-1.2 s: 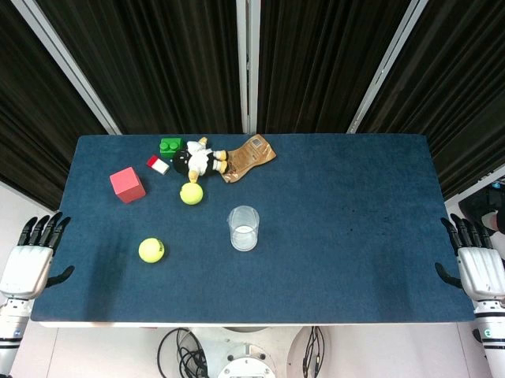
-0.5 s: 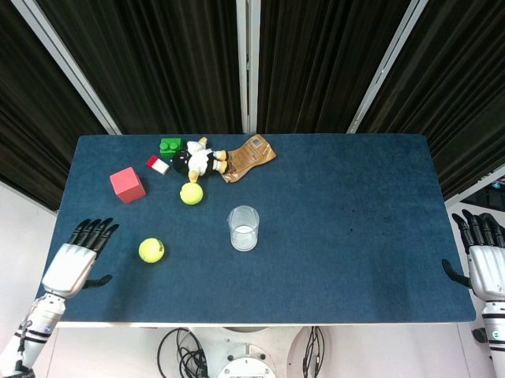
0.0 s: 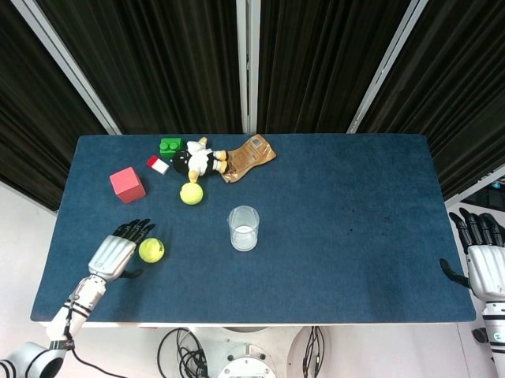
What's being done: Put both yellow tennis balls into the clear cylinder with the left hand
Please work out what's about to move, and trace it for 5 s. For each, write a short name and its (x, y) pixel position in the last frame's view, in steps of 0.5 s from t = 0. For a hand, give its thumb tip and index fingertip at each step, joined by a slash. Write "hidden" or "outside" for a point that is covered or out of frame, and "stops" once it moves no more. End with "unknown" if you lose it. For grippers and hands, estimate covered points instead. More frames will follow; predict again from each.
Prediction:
yellow tennis ball: (151, 250) (151, 250) (154, 246) (174, 230) (213, 220) (239, 218) (248, 217) (248, 223) (245, 233) stops
left robot hand: (143, 271)/(155, 224) (150, 265)/(161, 235) (155, 260)/(164, 234) (175, 245)/(183, 216) (213, 236)/(223, 206) (238, 233)/(251, 205) (246, 232)/(263, 198) (241, 225)/(260, 185) (207, 211)/(220, 172) (171, 206)/(179, 173) (175, 210)/(181, 181)

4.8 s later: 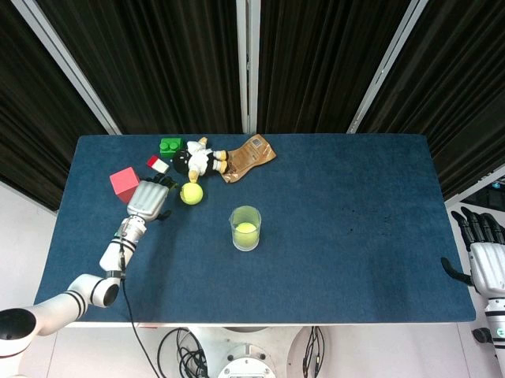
yellow tennis ball: (192, 193) (192, 193) (192, 194) (191, 197) (194, 194) (207, 199) (222, 212) (228, 214) (237, 213) (243, 209) (245, 220)
left robot hand: (170, 212)/(177, 183) (182, 208)/(187, 178) (189, 212)/(194, 179) (192, 210)/(195, 182) (195, 207)/(197, 179) (208, 214)/(211, 182) (222, 228)/(228, 195) (228, 229)/(234, 196) (236, 230)/(244, 194) (238, 229)/(251, 184) (228, 226)/(241, 183)

